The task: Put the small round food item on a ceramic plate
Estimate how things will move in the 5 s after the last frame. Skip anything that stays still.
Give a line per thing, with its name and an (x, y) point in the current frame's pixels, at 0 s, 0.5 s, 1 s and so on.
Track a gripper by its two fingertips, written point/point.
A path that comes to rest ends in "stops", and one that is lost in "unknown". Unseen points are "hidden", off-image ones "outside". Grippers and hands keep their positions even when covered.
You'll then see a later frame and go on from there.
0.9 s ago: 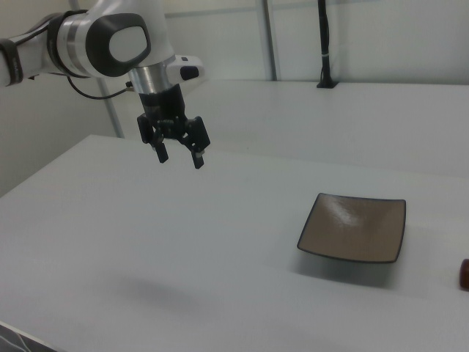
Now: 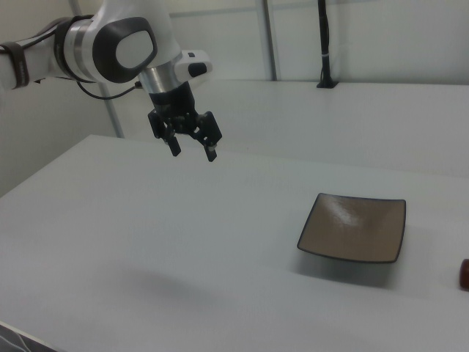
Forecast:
small dark red round food item: (468, 275) (468, 275) (468, 275) (468, 275) (468, 275) (468, 275) (468, 275) (468, 275) (460, 265) (445, 245) (426, 227)
gripper: (215, 159)/(182, 155) (264, 153)/(227, 152) (354, 184)/(312, 181) (437, 220)/(391, 214) outside/(423, 242) outside/(445, 256) outside/(453, 267) outside/(464, 275) outside outside (432, 227)/(422, 224)

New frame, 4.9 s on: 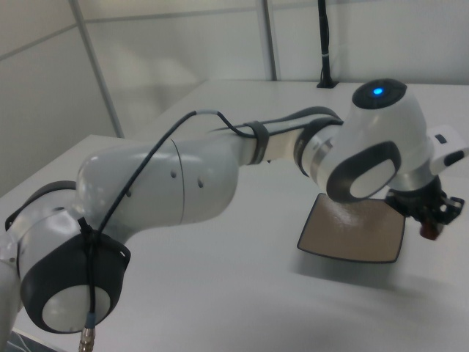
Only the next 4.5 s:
small dark red round food item: (432, 227) (392, 228) (353, 229) stops
gripper: (445, 233)/(435, 231) (368, 218)/(360, 215) (360, 228)/(345, 223) (370, 229)/(337, 218) (346, 210)/(310, 198) (286, 186)/(253, 173) (219, 182)/(187, 172) (210, 188)/(180, 183) (213, 186)/(184, 178) (212, 188)/(183, 179)

